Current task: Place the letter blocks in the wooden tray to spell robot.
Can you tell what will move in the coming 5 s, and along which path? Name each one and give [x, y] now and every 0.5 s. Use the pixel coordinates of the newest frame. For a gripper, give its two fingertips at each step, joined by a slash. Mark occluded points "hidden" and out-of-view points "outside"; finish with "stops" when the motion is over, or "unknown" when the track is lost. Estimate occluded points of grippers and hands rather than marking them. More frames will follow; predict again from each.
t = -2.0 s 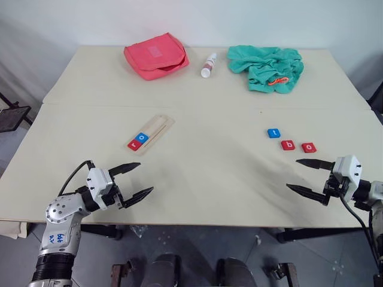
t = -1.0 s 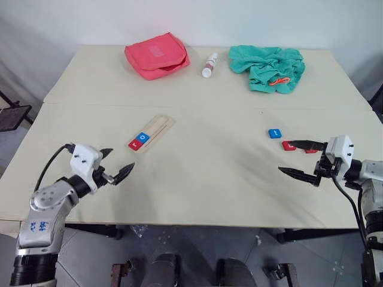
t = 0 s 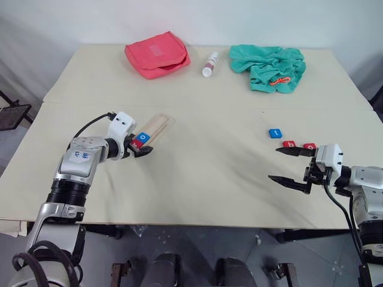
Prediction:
wooden tray: [151, 135] [154, 133] [185, 147] [217, 164] [226, 175] stops
red letter r block: [135, 145] [138, 142] [164, 152] [193, 164] [202, 173] stops
blue letter o block: [142, 138] [145, 136] [175, 148] [205, 163] [214, 172] stops
left gripper: [135, 134]/[153, 148] [137, 133]/[153, 146] [168, 141]/[177, 161] [200, 154]/[205, 176] [210, 163]/[212, 186] [211, 164]/[212, 187] [186, 133]/[191, 163] [173, 155]/[175, 184] [169, 162]/[171, 191] [171, 161]/[172, 191] [173, 163]/[175, 193]
right gripper: [275, 149]/[268, 176] [276, 148]/[268, 173] [279, 148]/[271, 173] [292, 160]/[281, 185] [299, 161]/[287, 187] [300, 161]/[288, 187] [326, 152]/[303, 168] [328, 158]/[304, 169] [328, 159]/[304, 169] [326, 153]/[302, 162] [315, 137]/[291, 144]

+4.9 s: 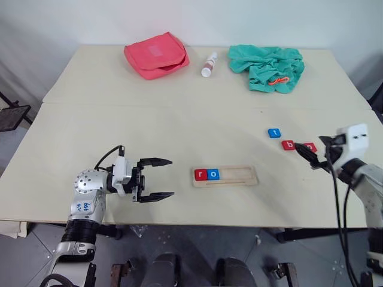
red letter b block: [289, 145] [289, 145] [287, 145] [283, 144] [284, 161] [280, 170] [279, 173] [279, 173] [279, 173] [259, 158] [233, 164]
left gripper: [173, 163]/[174, 193] [175, 163]/[177, 194] [175, 162]/[178, 193] [176, 163]/[178, 195] [166, 167]/[167, 198] [167, 165]/[168, 196] [166, 166]/[167, 197] [163, 171]/[166, 203] [161, 174]/[166, 206] [162, 170]/[167, 202] [165, 169]/[169, 201]
right gripper: [318, 137]/[294, 143] [301, 138]/[279, 148] [296, 139]/[274, 146] [288, 141]/[276, 145] [291, 159]/[275, 161] [290, 166]/[270, 167] [291, 162]/[273, 174] [284, 158]/[276, 180] [277, 165]/[276, 179] [257, 151]/[255, 163] [230, 158]/[229, 171]

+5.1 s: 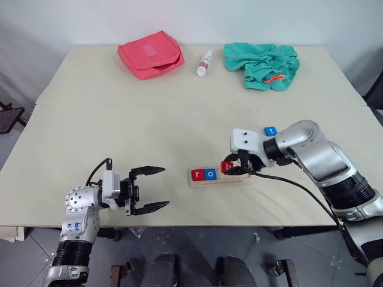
red letter b block: [227, 167] [223, 171] stops
right gripper: [224, 160]/[224, 173] [219, 162]/[220, 180] [226, 162]/[227, 185] [236, 166]/[235, 181] [229, 170]/[229, 173] [238, 164]/[236, 167] [286, 153]/[277, 160] [339, 160]/[313, 169] [339, 161]/[314, 169] [332, 149]/[308, 155] [316, 142]/[297, 147]

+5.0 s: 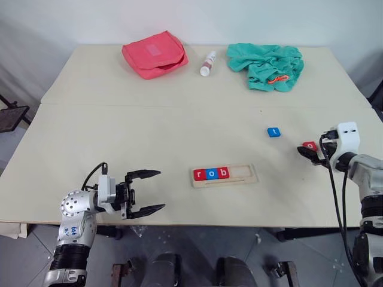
red letter o block: [310, 146] [300, 157] [289, 170] [285, 175] [285, 175] [285, 175] [285, 175] [281, 175] [244, 166] [236, 167] [236, 171]
right gripper: [316, 142]/[297, 147] [307, 153]/[290, 156] [296, 166]/[281, 168] [292, 169]/[275, 176] [288, 165]/[277, 182] [284, 164]/[281, 189] [282, 166]/[281, 190] [279, 169]/[278, 181] [243, 160]/[242, 173] [234, 161]/[234, 174] [233, 161]/[233, 178]

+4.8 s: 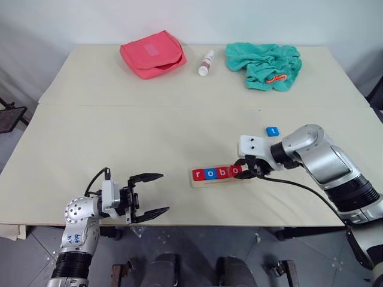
wooden tray: [224, 176] [224, 176] [223, 176] [220, 175] [219, 175] stops
red letter b block: [223, 173] [223, 173] [222, 173] [219, 172] stops
red letter o block: [236, 171] [235, 172] [235, 172] [231, 171] [229, 171] stops
blue letter t block: [272, 131] [272, 131] [272, 131] [272, 131] [272, 131] [272, 131] [272, 131] [272, 131] [269, 130] [268, 135] [270, 147]
left gripper: [164, 175]/[170, 207] [165, 173]/[171, 205] [166, 171]/[172, 203] [166, 171]/[172, 202] [166, 171]/[172, 203] [165, 170]/[170, 202] [163, 166]/[168, 197] stops
right gripper: [233, 164]/[234, 177] [232, 156]/[233, 181] [241, 167]/[240, 175] [239, 169]/[239, 171] [239, 167]/[238, 170] [256, 155]/[255, 157] [290, 142]/[275, 147] [292, 129]/[270, 135] [278, 125]/[259, 129] [275, 132]/[258, 135] [277, 144]/[262, 147]

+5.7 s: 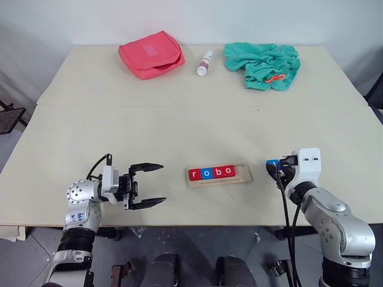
blue letter t block: [274, 165] [275, 167] [275, 167] [275, 167] [267, 165] [250, 163] [244, 167] [240, 168] [241, 170] [242, 172] [243, 173]
right gripper: [281, 162]/[266, 164] [285, 162]/[259, 166] [273, 157]/[264, 181] [271, 159]/[271, 183] [265, 158]/[264, 172] [246, 155]/[246, 172] [239, 157]/[239, 178] [234, 154]/[233, 176] [234, 158]/[234, 173] [235, 163]/[235, 170] [236, 166]/[236, 168]

